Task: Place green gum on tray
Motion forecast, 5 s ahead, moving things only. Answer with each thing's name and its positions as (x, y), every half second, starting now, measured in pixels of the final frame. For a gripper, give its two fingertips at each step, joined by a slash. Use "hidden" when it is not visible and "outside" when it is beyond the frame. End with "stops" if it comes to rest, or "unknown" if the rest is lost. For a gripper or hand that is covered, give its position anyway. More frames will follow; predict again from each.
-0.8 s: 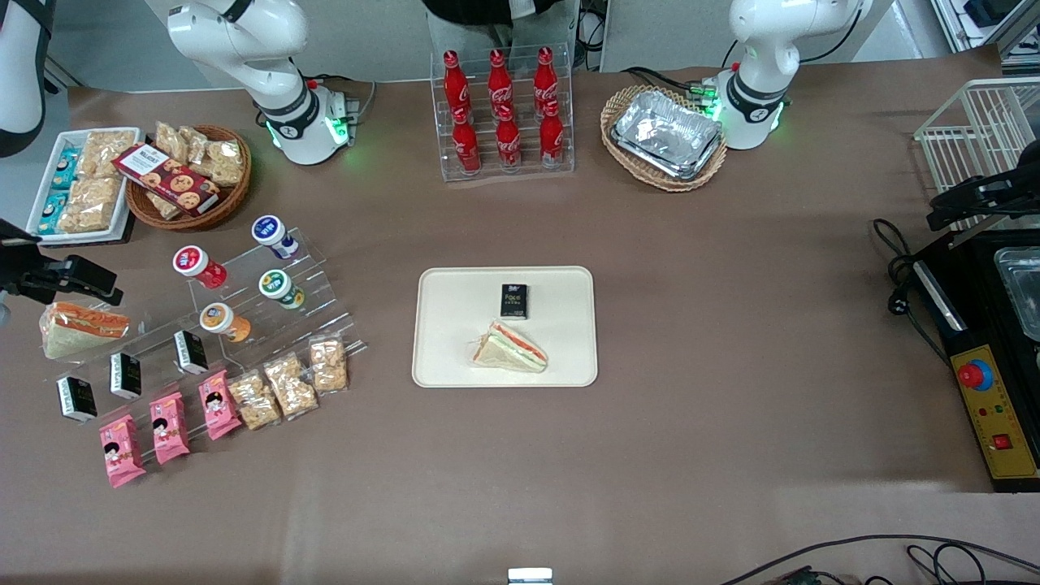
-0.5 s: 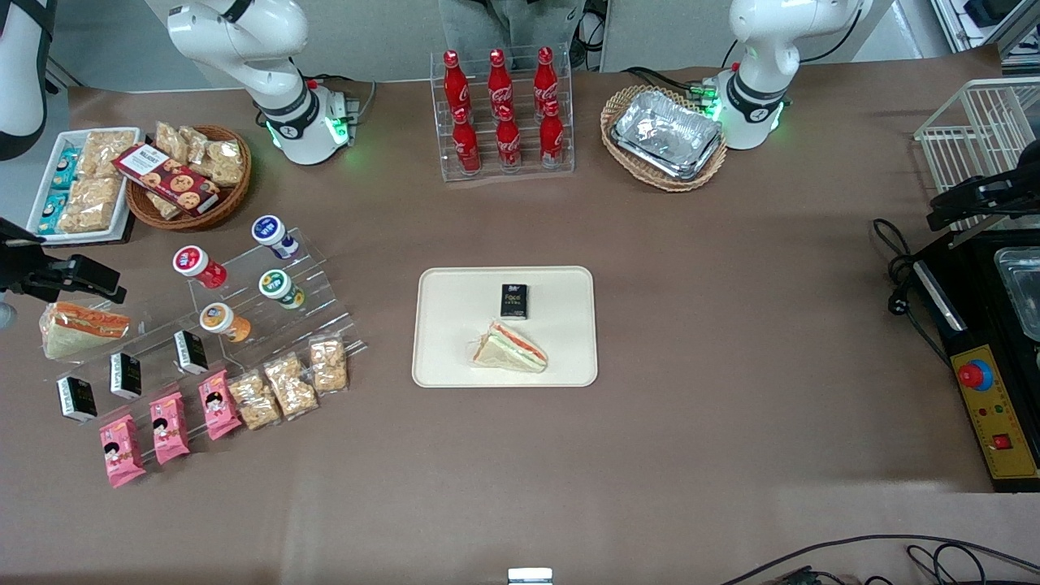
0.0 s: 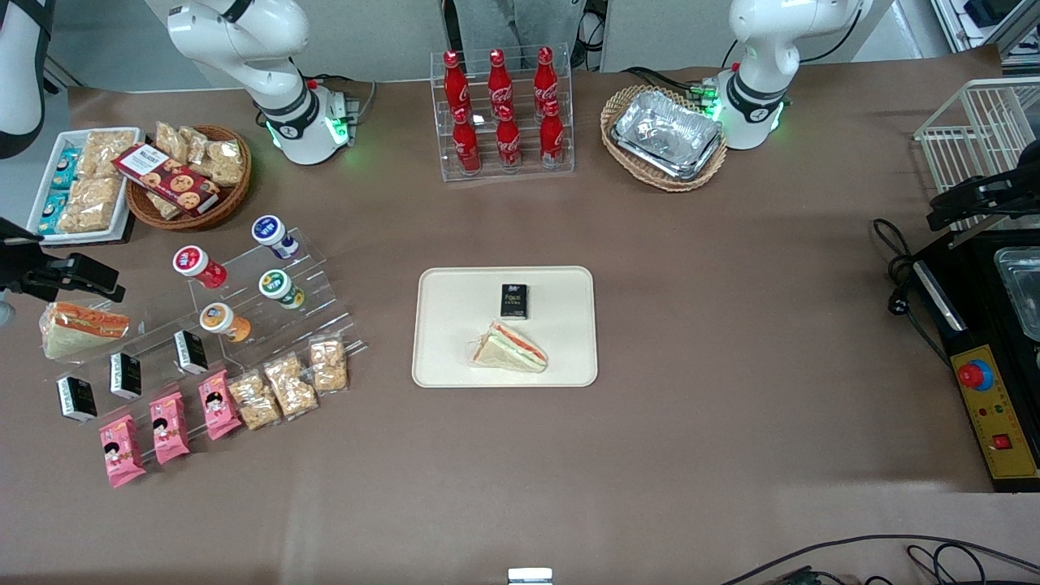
green-lidded gum bottle: (281, 289) (281, 289) (281, 289) (281, 289) (281, 289) (281, 289) (281, 292) (254, 278) (288, 242) (386, 261) (434, 289)
gripper: (60, 295)/(121, 295) (85, 277)/(146, 273) (155, 238)/(211, 234) (185, 228)/(238, 224) (240, 280)/(285, 278) (249, 280)/(292, 278) (263, 287)/(290, 285) (247, 284)/(276, 282) (216, 218)/(253, 216) (383, 241)/(415, 241) (418, 290)/(444, 289)

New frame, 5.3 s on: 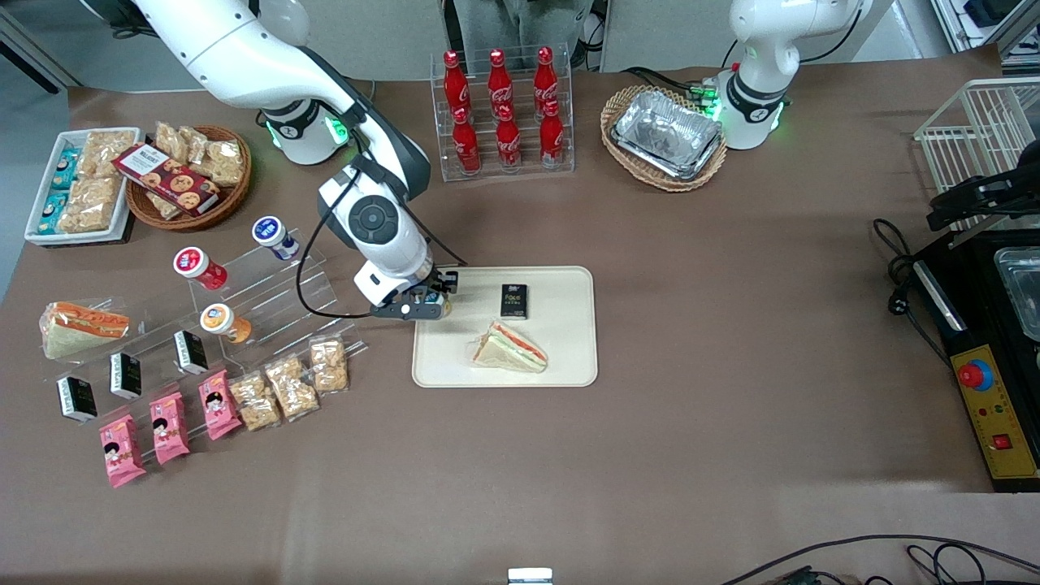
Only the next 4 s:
gripper: (419, 294)/(446, 295) (434, 293)/(460, 294) (427, 291)/(467, 294) (388, 297)/(433, 303) (275, 260)/(330, 271) (114, 291)/(172, 295) (63, 254)/(119, 263) (77, 257)/(133, 264) (50, 259)/(105, 265)

